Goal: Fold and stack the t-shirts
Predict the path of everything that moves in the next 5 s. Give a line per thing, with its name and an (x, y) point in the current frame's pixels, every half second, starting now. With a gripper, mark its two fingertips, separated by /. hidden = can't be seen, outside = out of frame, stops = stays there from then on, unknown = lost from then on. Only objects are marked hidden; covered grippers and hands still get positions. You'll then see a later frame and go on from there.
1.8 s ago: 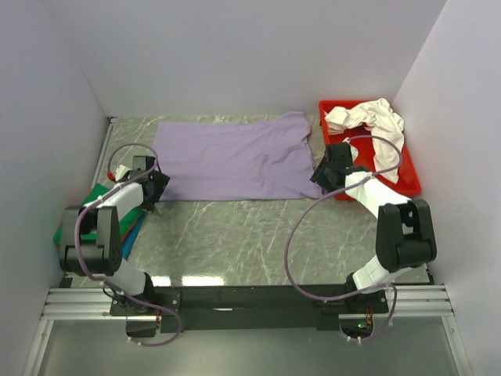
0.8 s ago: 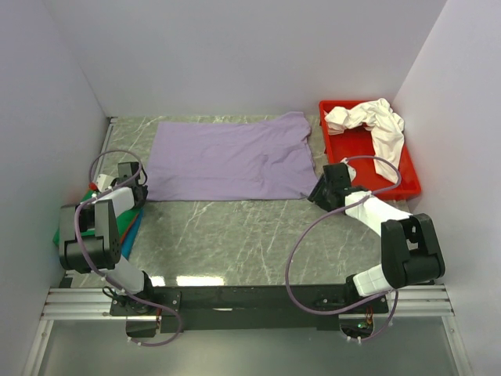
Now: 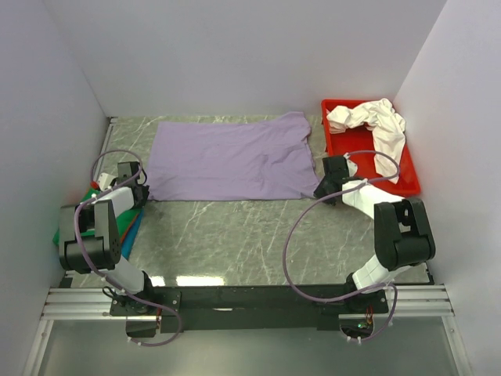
purple t-shirt: (236, 160) (235, 159) (235, 173) (234, 183) (235, 183) (236, 183) (239, 184) (244, 186) stops
robot's left gripper: (144, 198)/(144, 198) (138, 188)/(138, 188) (132, 203)/(132, 203) (128, 218)/(132, 209) (134, 204)/(144, 185) (159, 207)/(170, 190) (161, 211)/(172, 195) (161, 211)/(172, 195) (159, 210)/(168, 195) (153, 204)/(159, 193) (155, 207)/(160, 197)
robot's right gripper: (319, 197)/(319, 197) (324, 186)/(324, 186) (328, 204)/(328, 204) (324, 218)/(330, 222) (304, 194)/(312, 197) (292, 206)/(300, 209) (295, 205)/(302, 209) (307, 206)/(314, 211) (303, 202)/(310, 206) (294, 187)/(302, 190) (290, 191)/(298, 194)

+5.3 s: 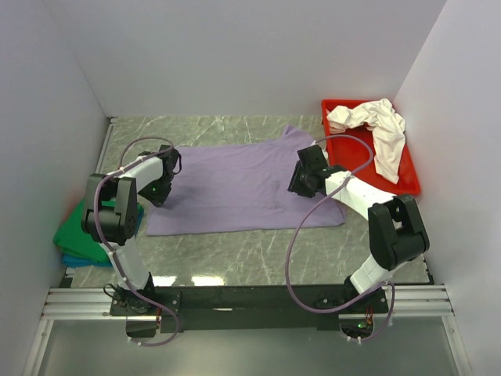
robot's right gripper: (290, 190)/(297, 193) (286, 180)/(294, 183) (282, 172)/(291, 175) (282, 172)/(291, 176) (281, 174)/(290, 177) (281, 174)/(290, 177) (279, 174)/(288, 177) (276, 174)/(286, 176) (275, 181)/(281, 182) (283, 180)/(283, 180) (287, 171)/(287, 171)

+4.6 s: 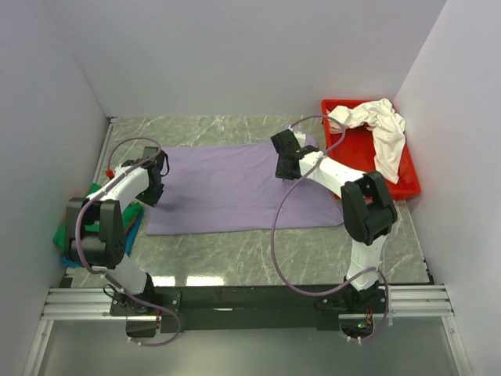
robot's left gripper: (153, 203)/(153, 203) (152, 205)/(152, 205) (148, 204)/(148, 204) (147, 208)/(147, 208) (145, 203)/(155, 184) (172, 214)/(187, 196) (176, 212)/(190, 194) stops
robot's right gripper: (285, 177)/(285, 177) (288, 170)/(288, 170) (288, 164)/(288, 164) (284, 168)/(286, 168) (291, 168)/(303, 171) (326, 198)/(336, 203) (325, 195)/(332, 200) (337, 196)/(344, 201) (328, 198)/(336, 203) (328, 207)/(337, 212) (330, 210)/(331, 210)

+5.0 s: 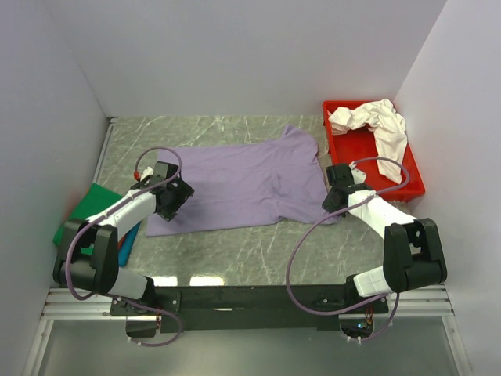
robot's right gripper: (330, 210)/(331, 210) (331, 195)/(331, 195) (327, 184)/(327, 184) (321, 183)/(329, 186) (303, 174)/(311, 176) (272, 170)/(281, 171) (278, 177)/(282, 177) (283, 167)/(283, 167) (267, 169)/(274, 168) (291, 163)/(299, 163) (304, 168)/(311, 170)

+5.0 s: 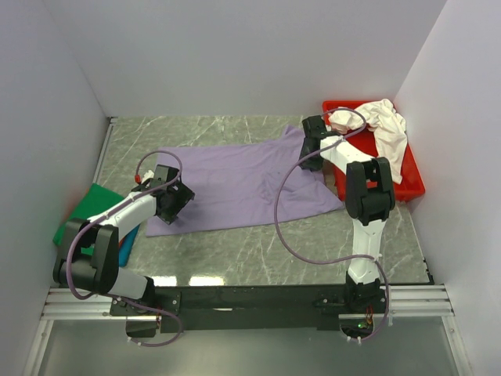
robot's right gripper: (304, 168)/(311, 170) (307, 165)/(307, 165) (305, 164)/(310, 165) (307, 165)/(310, 166) (308, 165)/(308, 165) (309, 158)/(309, 158) (306, 148)/(306, 148) (304, 153)/(311, 154) (275, 154)/(284, 155) (267, 166)/(275, 167) (267, 168)/(273, 168)

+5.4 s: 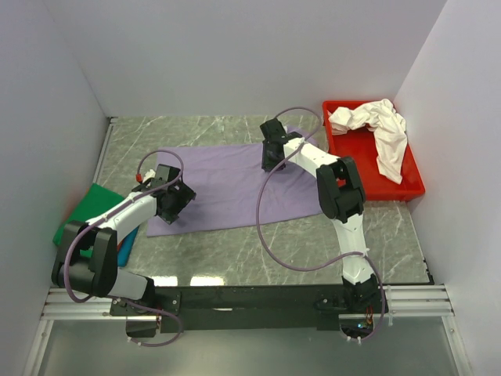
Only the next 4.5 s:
purple t-shirt: (244, 184) (244, 184) (244, 184) (244, 184) (244, 184) (245, 186) (243, 199) stops
robot's left gripper: (178, 216)/(193, 199) (178, 216)/(193, 199) (178, 216)/(193, 199) (179, 215)/(193, 199) (185, 207)/(199, 190) (185, 209)/(199, 192) (181, 217)/(195, 200) (169, 163)/(183, 142) (161, 161)/(172, 149) (159, 151)/(170, 142)
robot's right gripper: (266, 170)/(272, 170) (270, 170)/(270, 170) (268, 163)/(268, 163) (260, 165)/(269, 165) (305, 176)/(316, 181) (309, 197)/(318, 204) (314, 219)/(324, 228) (305, 149)/(315, 156) (286, 132)/(295, 135) (286, 133)/(295, 135)

